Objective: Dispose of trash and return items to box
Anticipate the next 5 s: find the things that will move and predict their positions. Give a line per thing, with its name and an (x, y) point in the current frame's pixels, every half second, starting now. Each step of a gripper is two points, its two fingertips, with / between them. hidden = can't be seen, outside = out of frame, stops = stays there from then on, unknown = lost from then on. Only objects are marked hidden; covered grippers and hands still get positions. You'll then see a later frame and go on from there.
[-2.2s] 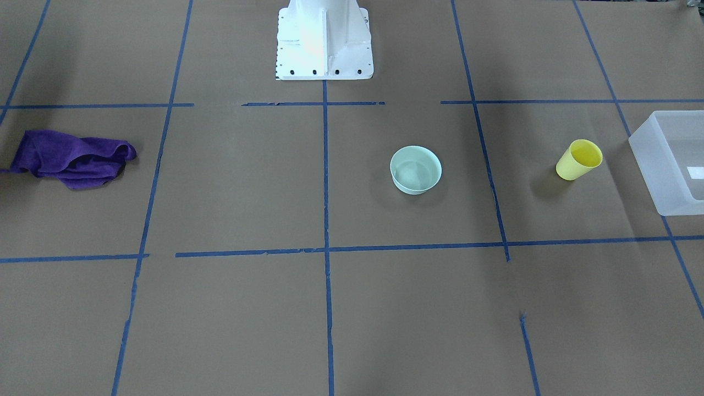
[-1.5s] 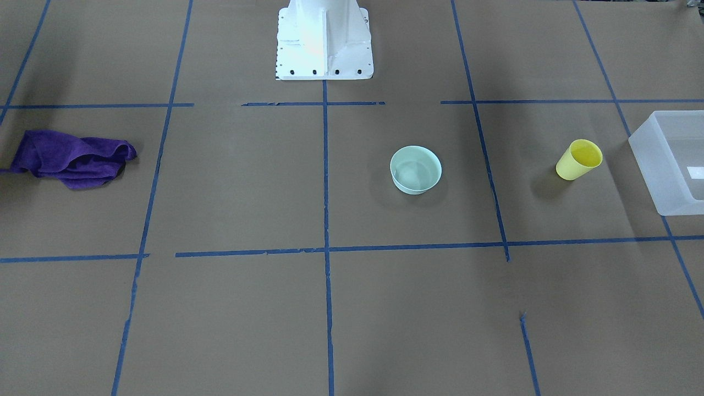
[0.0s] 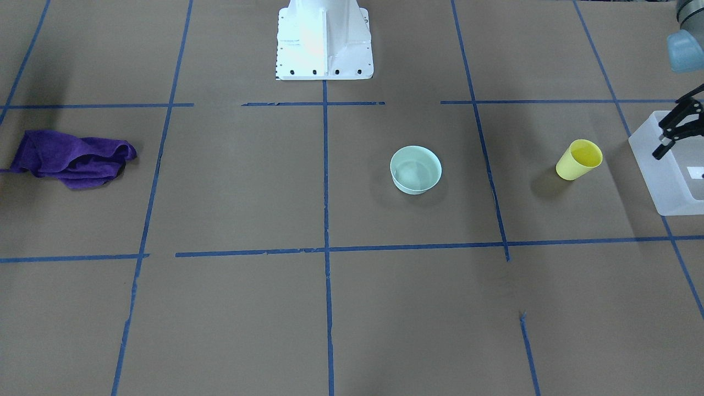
yellow cup: (579, 160) (579, 160) (579, 160) (577, 160) (574, 160) (603, 148) (678, 154) hidden hidden hidden hidden
robot's left gripper: outside/(660, 160) (642, 178)/(605, 171) (618, 167)/(592, 164) (613, 161)/(592, 158) (594, 159)/(593, 159) (613, 149)/(612, 148) outside outside outside outside outside

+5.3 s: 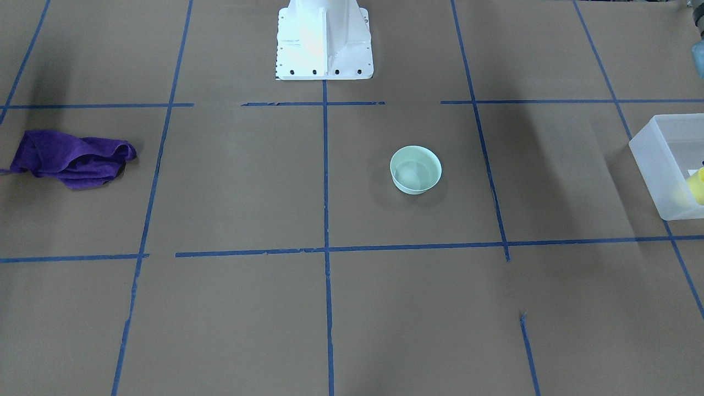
purple cloth: (72, 158) (72, 158) (72, 158) (69, 159) (60, 161) (50, 164) hidden hidden hidden hidden hidden
robot's left gripper: outside outside outside outside outside outside outside outside outside outside outside/(695, 153)
robot's right gripper: outside (29, 147)/outside (99, 149)/(56, 156) (105, 148)/(70, 155) (83, 155)/(80, 156) (40, 151)/(40, 151) outside outside outside outside outside

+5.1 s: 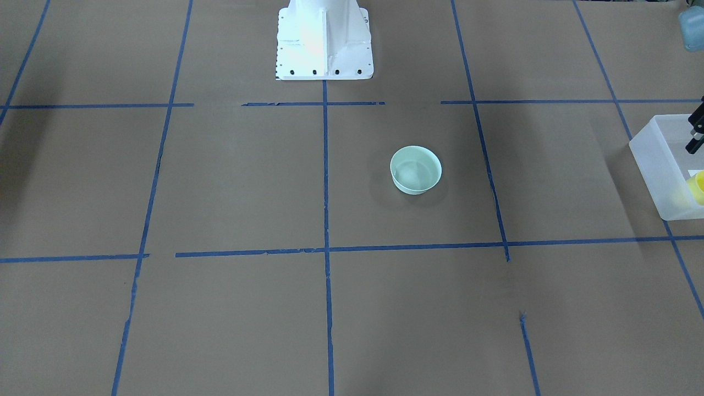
pale green bowl: (416, 169) (416, 169) (416, 169) (415, 170) (413, 171) (441, 171) (522, 170) (603, 170) (684, 169) (700, 154) (701, 139)
robot's left gripper: outside/(689, 153) (624, 164)/(582, 153) (516, 165)/(482, 162) (455, 163)/(431, 167) (448, 166)/(428, 171) (434, 165)/(433, 165) (481, 169)/(480, 169) (628, 171)/(627, 171) outside outside outside

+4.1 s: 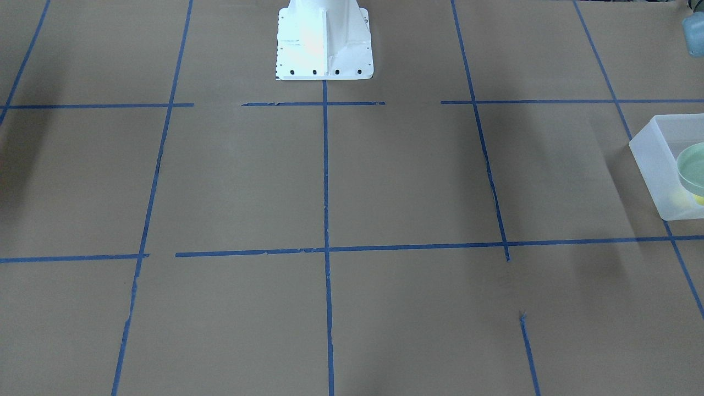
pale green bowl: (700, 169) (700, 150) (701, 141) (700, 151) (700, 161) (700, 167) stops
robot's left gripper: outside outside outside outside outside outside outside/(700, 105) outside outside stops

